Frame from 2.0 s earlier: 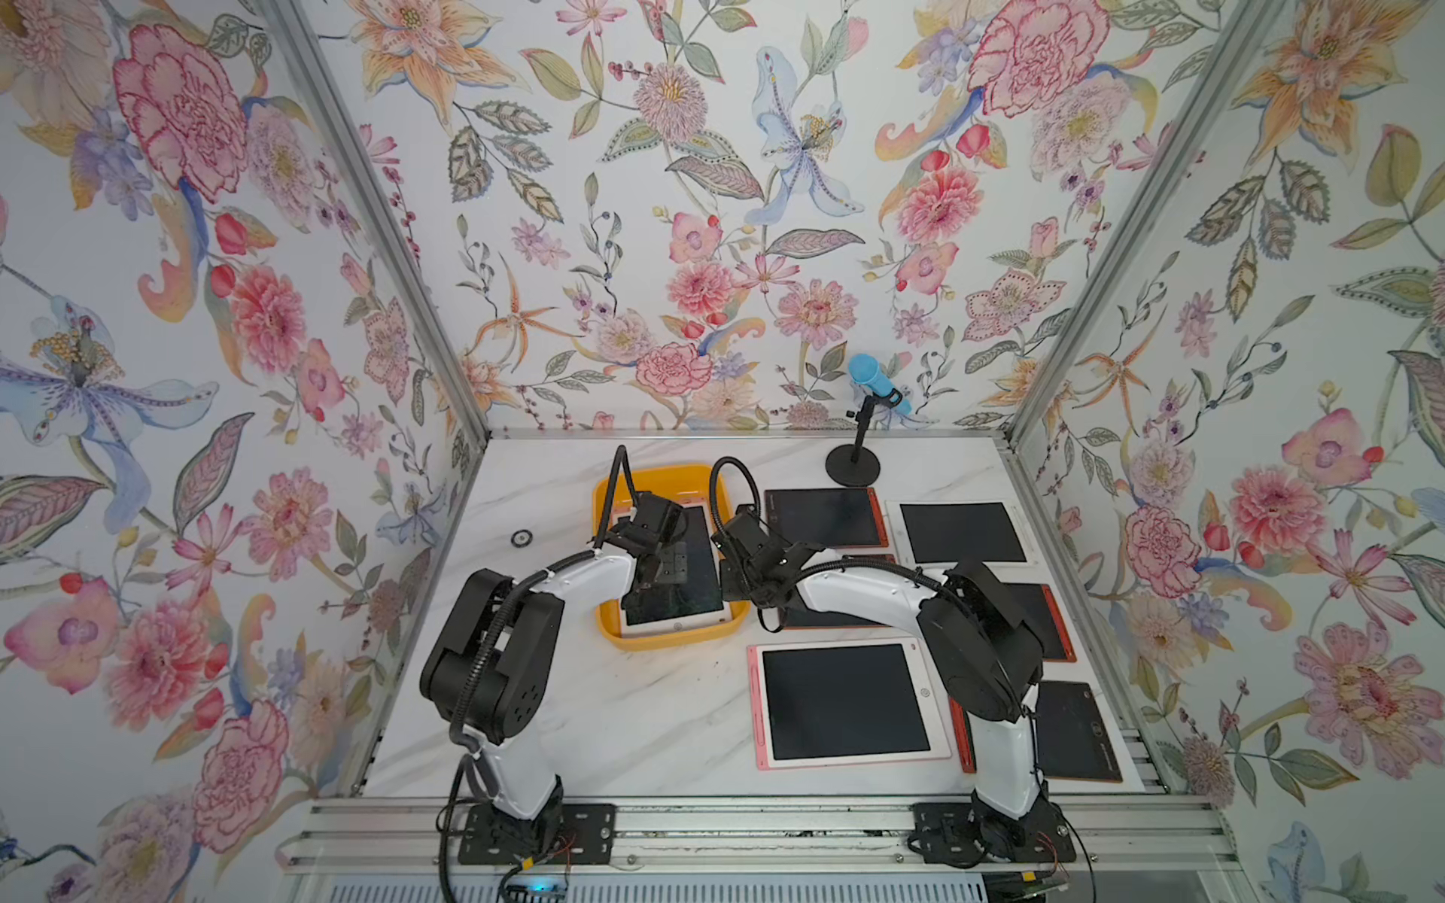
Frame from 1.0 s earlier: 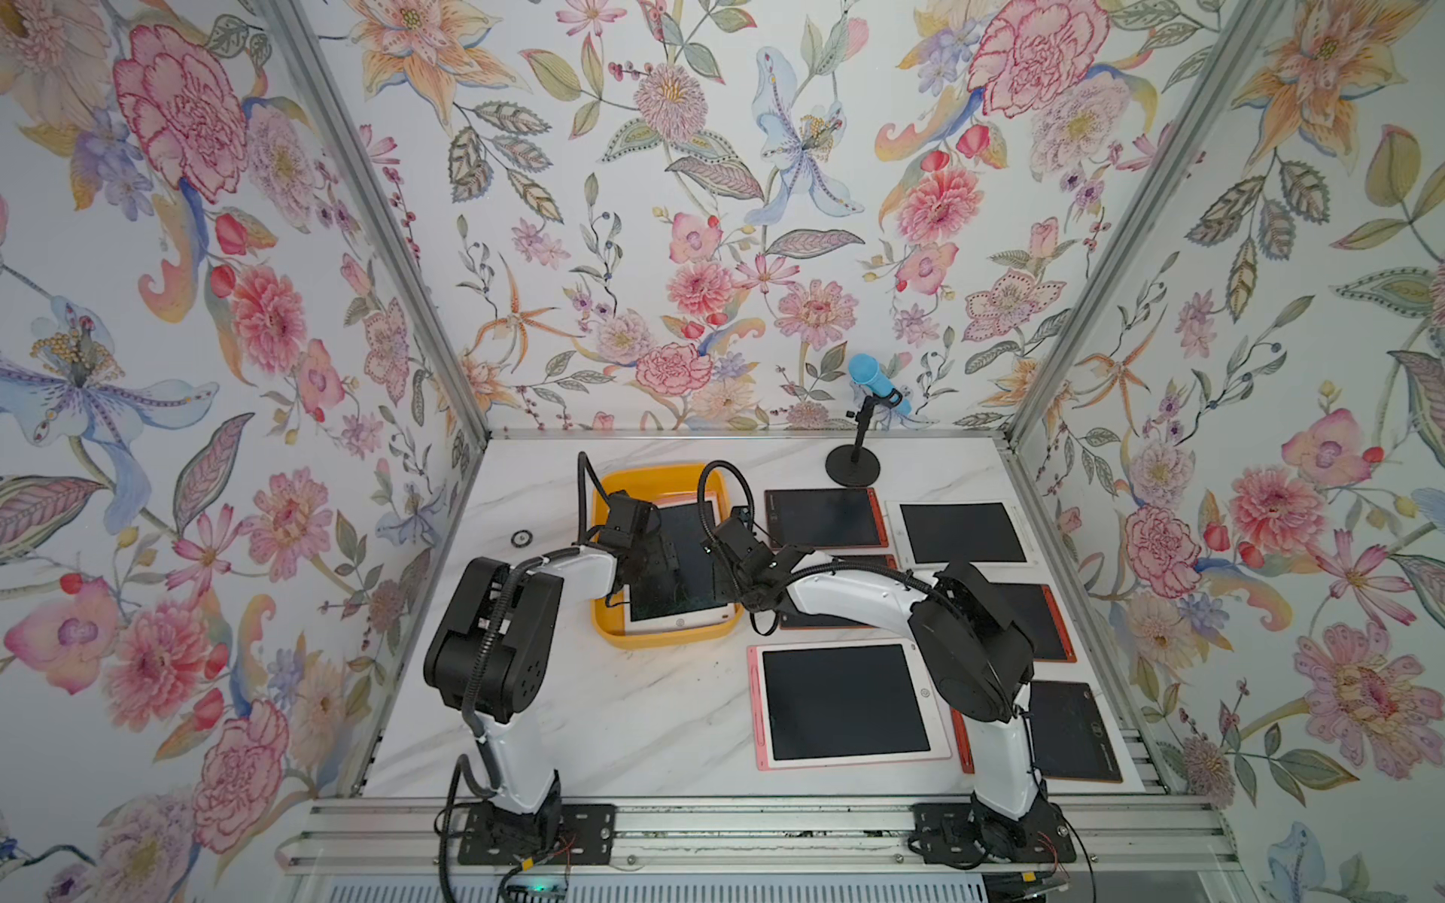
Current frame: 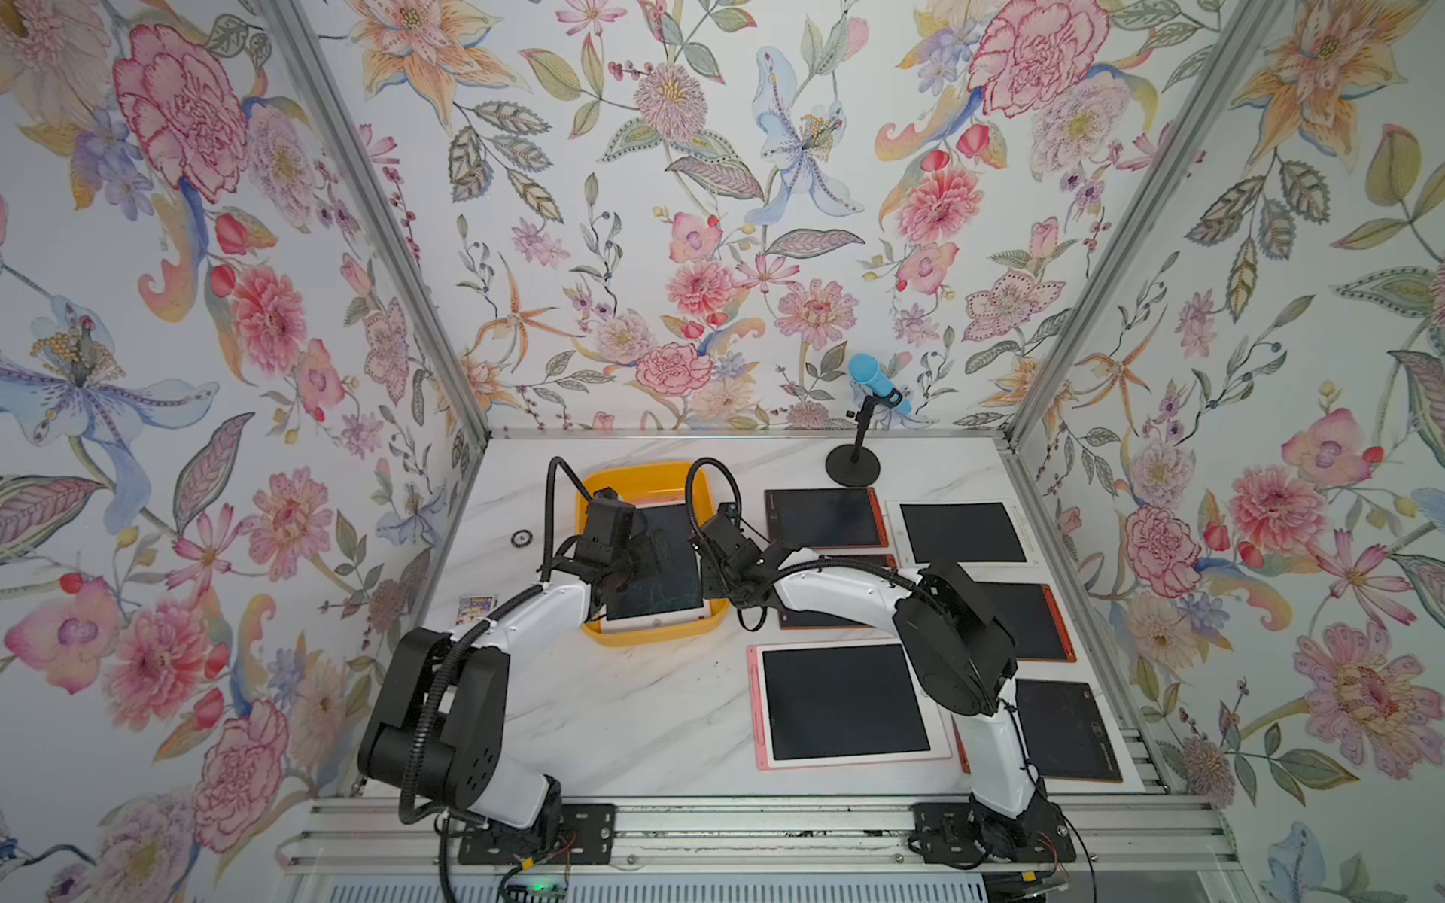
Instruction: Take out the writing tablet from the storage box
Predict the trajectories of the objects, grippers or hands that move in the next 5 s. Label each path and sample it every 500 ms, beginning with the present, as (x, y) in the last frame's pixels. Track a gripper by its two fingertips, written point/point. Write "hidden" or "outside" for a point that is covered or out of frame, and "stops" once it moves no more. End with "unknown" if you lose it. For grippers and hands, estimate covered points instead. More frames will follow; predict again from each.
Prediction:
left gripper: (634, 578)/(646, 558) (621, 583)/(637, 568) (617, 584)/(635, 571) (655, 567)/(658, 546) (669, 561)/(667, 535) (634, 577)/(644, 557) (597, 593)/(617, 580) (592, 591)/(613, 579) (601, 586)/(618, 573) (646, 571)/(643, 546) (608, 586)/(620, 564)

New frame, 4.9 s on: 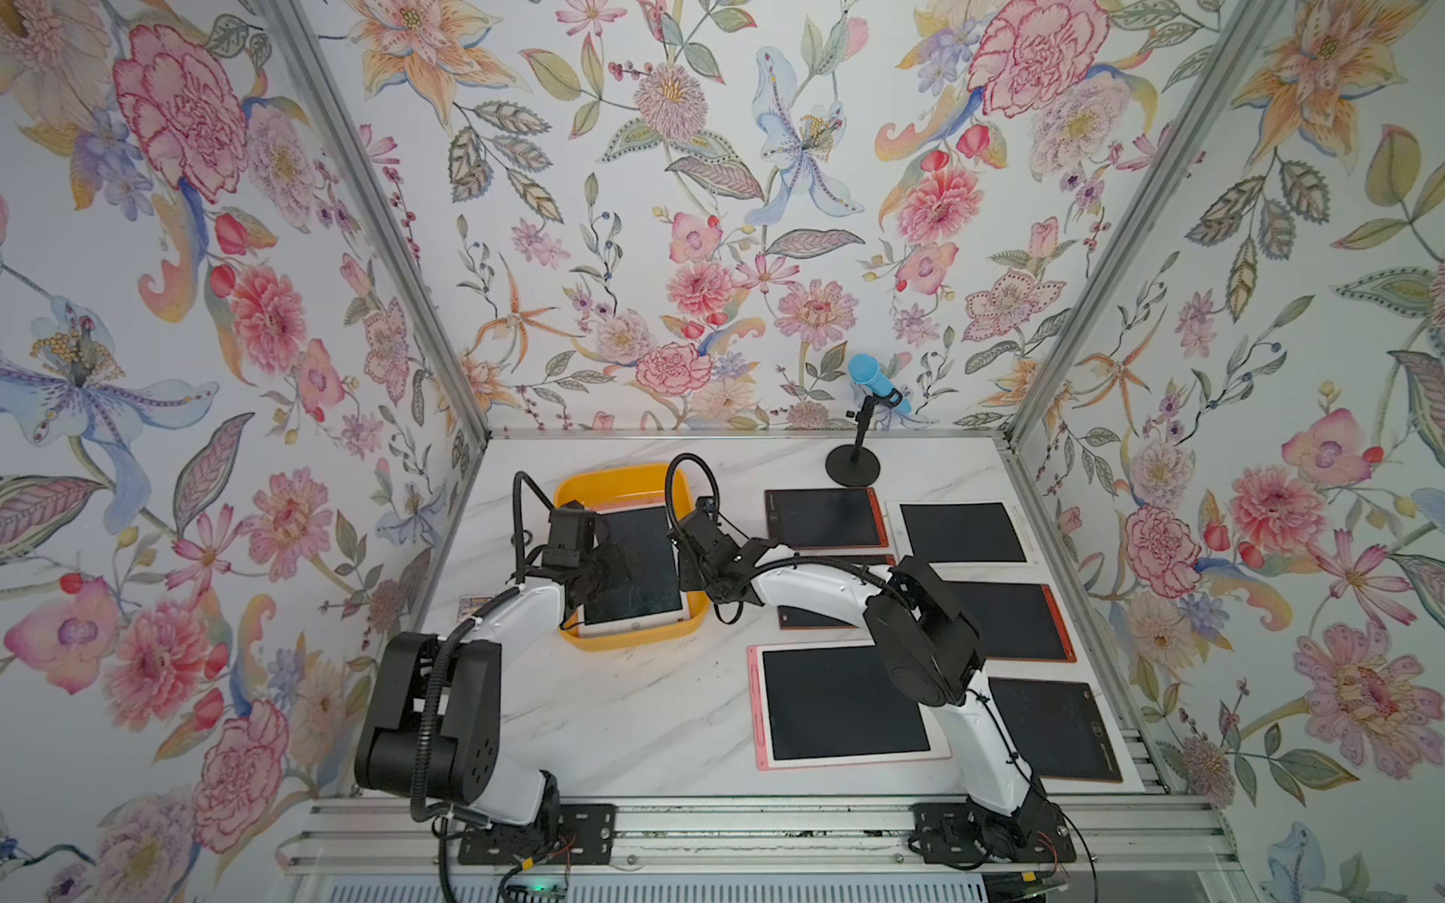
white-and-pink writing tablet: (630, 567) (630, 567) (627, 573) (631, 578) (640, 574) (638, 572) (632, 575) (631, 576) (636, 582) (639, 595) (637, 610)
yellow storage box: (628, 553) (628, 557) (625, 564) (623, 569) (624, 568) (627, 567) (630, 567) (629, 568) (633, 573) (636, 587) (635, 603)
left gripper: (616, 582)/(623, 558) (589, 593)/(608, 578) (581, 595)/(601, 583) (582, 596)/(600, 583) (614, 592)/(622, 571) (649, 586)/(646, 560) (628, 588)/(631, 564) (592, 596)/(608, 577) (592, 607)/(612, 595) (599, 620)/(620, 608) (601, 632)/(622, 618)
right gripper: (675, 551)/(684, 560) (679, 556)/(688, 565) (678, 561)/(687, 570) (678, 564)/(687, 573) (680, 560)/(689, 569) (680, 556)/(689, 565) (681, 558)/(690, 567) (681, 560)/(690, 569) (685, 567)/(694, 576) (690, 579)/(699, 588) (691, 590)/(700, 599)

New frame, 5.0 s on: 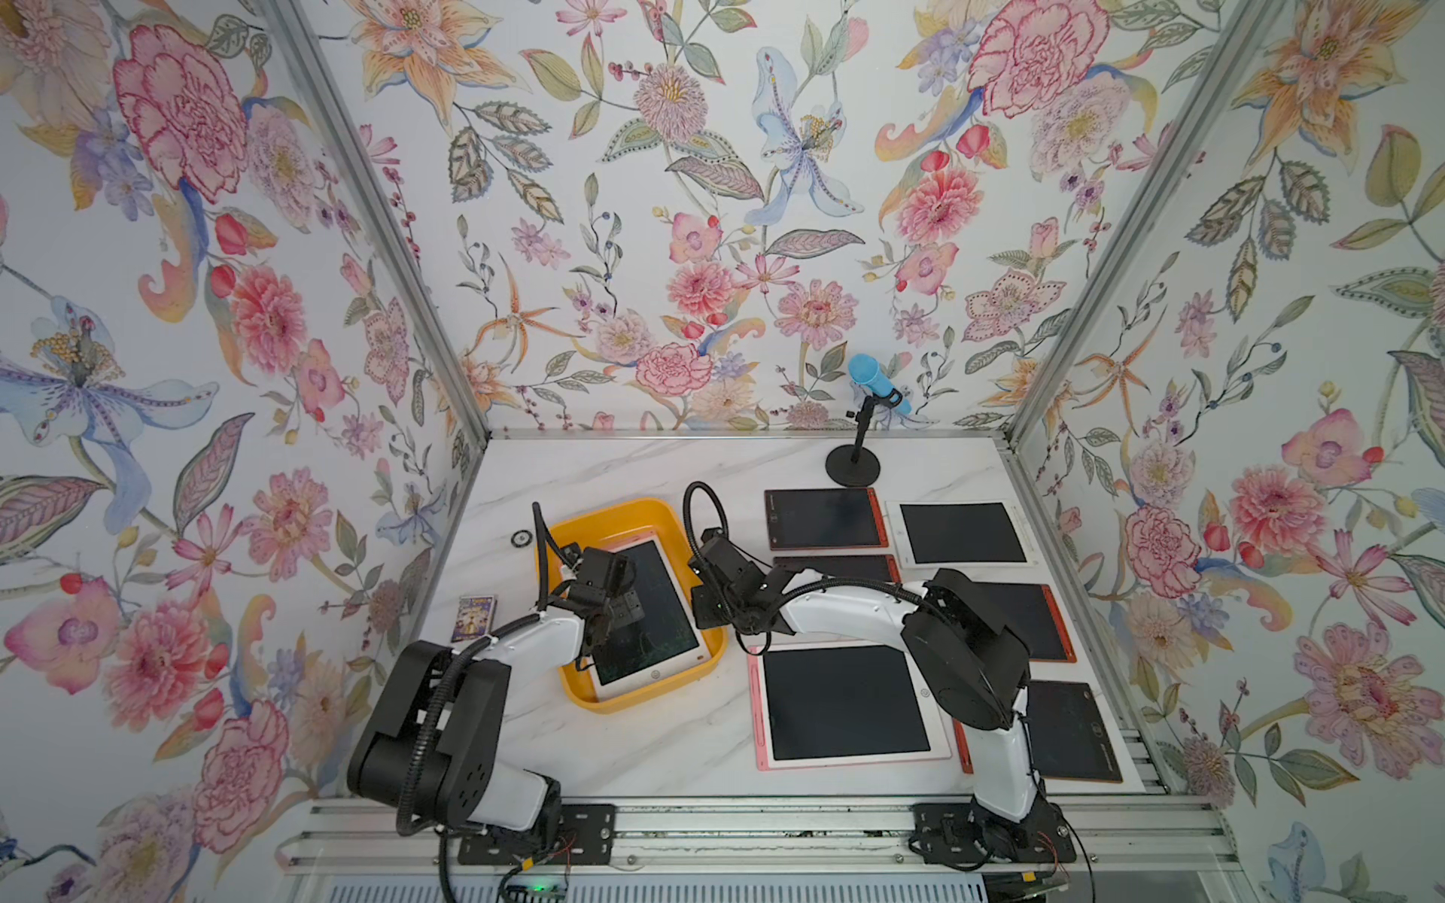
white-and-pink writing tablet: (637, 610) (643, 616) (655, 623) (662, 624) (666, 621) (668, 620) (668, 611) (662, 596) stops
yellow storage box: (634, 603) (639, 607) (646, 612) (653, 612) (655, 610) (656, 610) (659, 602) (664, 587) stops
left gripper: (601, 632)/(621, 619) (612, 630)/(634, 616) (619, 641)/(641, 625) (628, 646)/(651, 630) (630, 651)/(653, 635) (630, 660)/(653, 644) (638, 657)/(658, 639) (644, 647)/(659, 625) (633, 641)/(653, 623) stops
right gripper: (691, 589)/(700, 598) (698, 594)/(707, 603) (707, 600)/(716, 610) (715, 602)/(724, 611) (718, 600)/(727, 610) (717, 600)/(726, 609) (716, 595)/(725, 604) (716, 587)/(725, 596) stops

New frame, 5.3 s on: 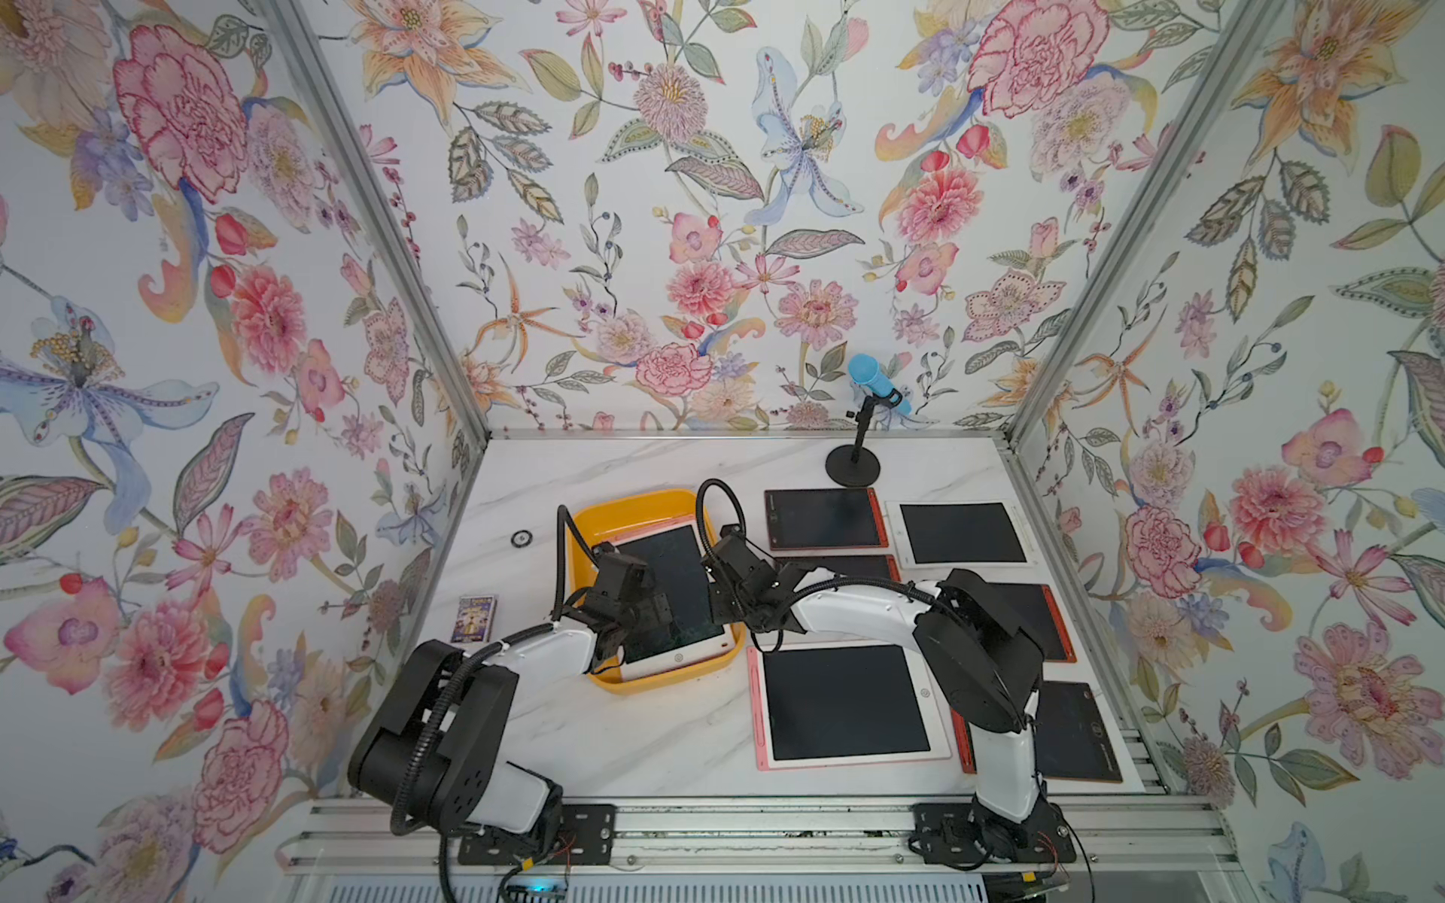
white-and-pink writing tablet: (664, 594) (652, 592) (646, 591) (644, 599) (655, 603) (663, 603) (671, 596) (666, 598) (673, 597) (688, 593) (709, 584)
left gripper: (632, 639)/(653, 621) (663, 619)/(664, 594) (636, 628)/(646, 605) (618, 633)/(637, 615) (619, 639)/(641, 623) (623, 643)/(645, 629) (632, 657)/(653, 641) (637, 661)/(655, 643) (649, 653)/(662, 632) (685, 628)/(684, 600) (717, 609)/(710, 576)

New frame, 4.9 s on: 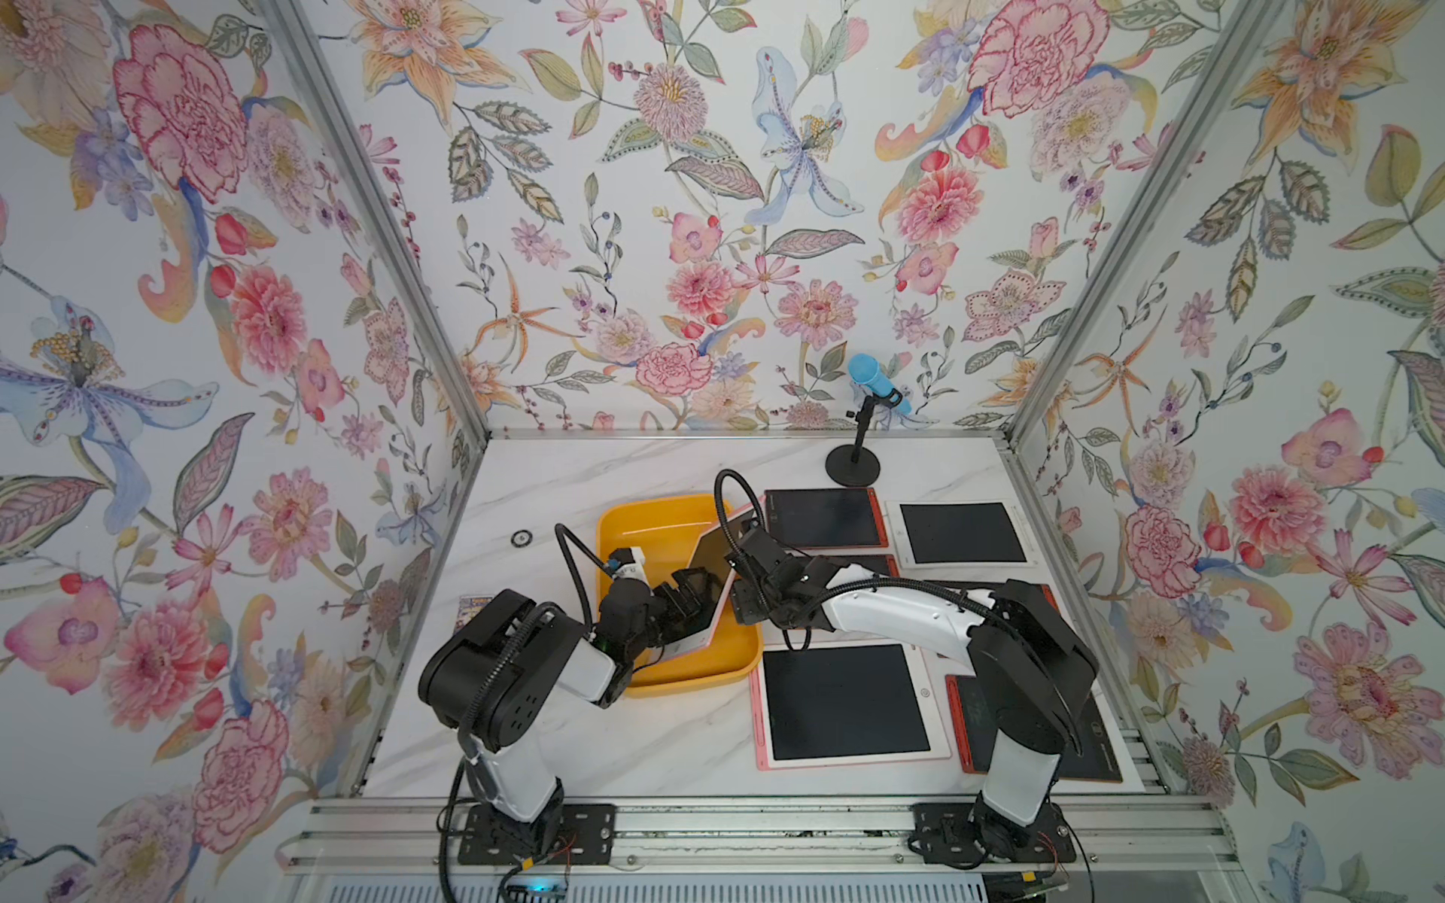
white-and-pink writing tablet: (700, 589) (747, 562) (768, 578) (770, 577) (771, 575) (772, 564) (790, 515) (792, 505) (789, 498) (781, 499) (749, 524)
yellow storage box: (680, 589) (686, 589) (695, 587) (698, 587) (699, 587) (696, 587) (691, 585) (657, 579) (613, 568) (573, 558) (569, 558)
left gripper: (714, 607)/(702, 573) (728, 614)/(742, 584) (747, 612)/(750, 589) (752, 610)/(752, 588) (753, 610)/(753, 587) (731, 605)/(737, 581) (700, 571)/(716, 549) (677, 529)/(675, 505) (636, 497)/(620, 473) (589, 488)/(571, 464) (583, 479)/(564, 454)
right gripper: (727, 580)/(736, 589) (746, 559)/(757, 564) (786, 537)/(797, 546) (789, 550)/(800, 558) (790, 557)/(802, 563) (789, 551)/(801, 557) (806, 521)/(817, 528) (802, 517)/(813, 524) (795, 513)/(806, 520) (786, 511)/(797, 518) (752, 520)/(762, 527)

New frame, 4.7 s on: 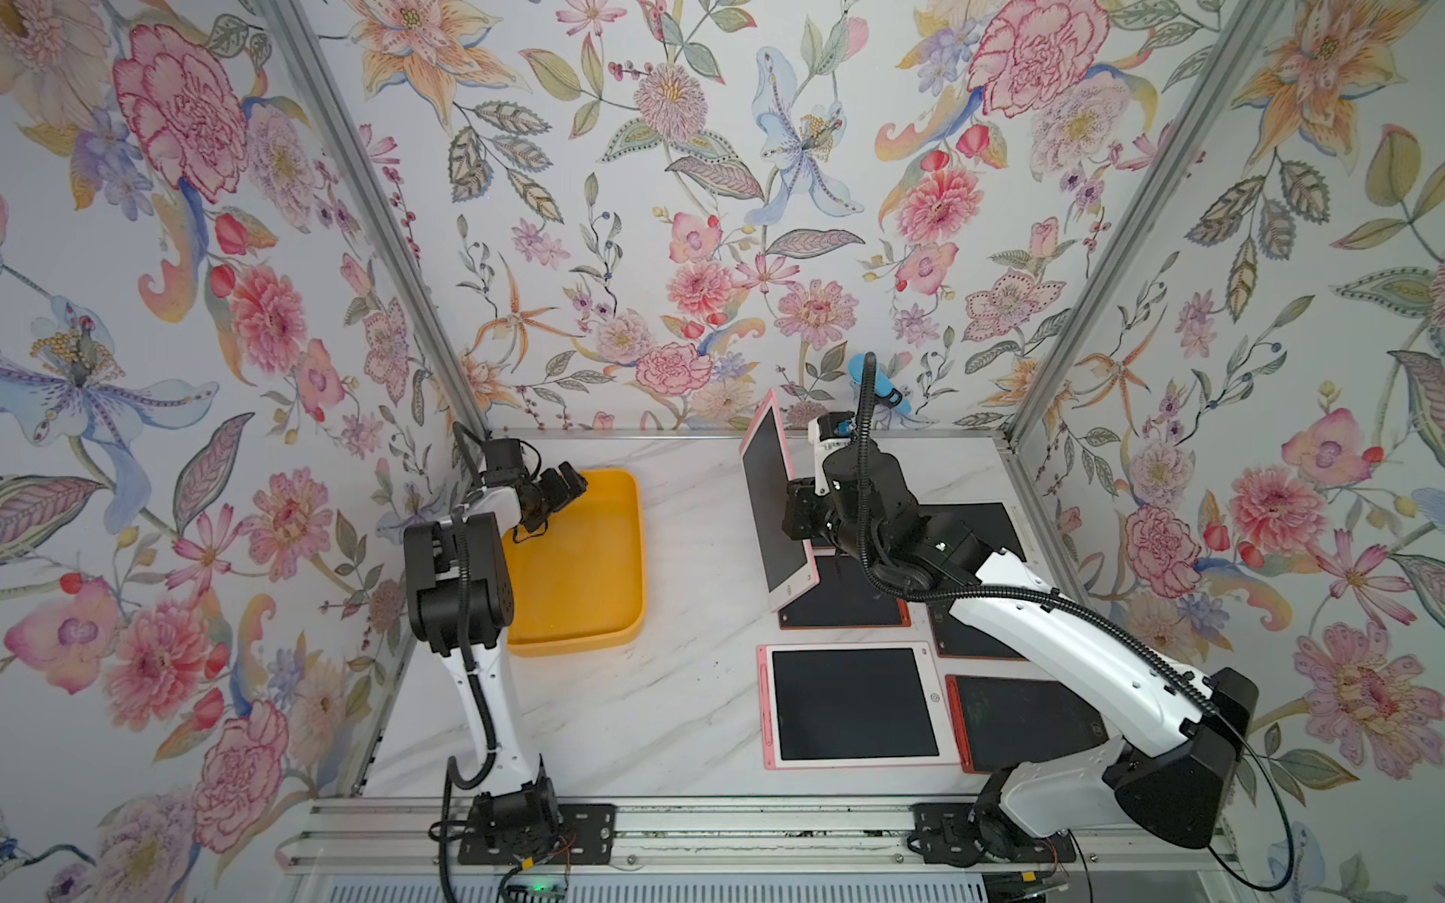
white-and-pink writing tablet: (779, 501) (734, 535) (710, 541) (696, 552) (706, 559) stops
left gripper: (585, 488)/(567, 463) (582, 474)/(562, 449) (593, 499)/(571, 475) (594, 501)/(571, 476) (594, 505)/(571, 481) (594, 506)/(571, 481) (593, 498)/(570, 475) (596, 516)/(582, 484) (587, 564)/(576, 518) (574, 588)/(557, 541) (576, 598)/(560, 552)
right gripper: (783, 512)/(795, 519) (736, 524)/(745, 531) (738, 526)/(745, 535) (732, 539)/(739, 548) (746, 548)/(753, 557) (752, 556)/(757, 565) (755, 532)/(762, 551) (825, 524)/(834, 557) (928, 555)/(927, 591) (952, 570)/(946, 605) (955, 580)/(946, 611)

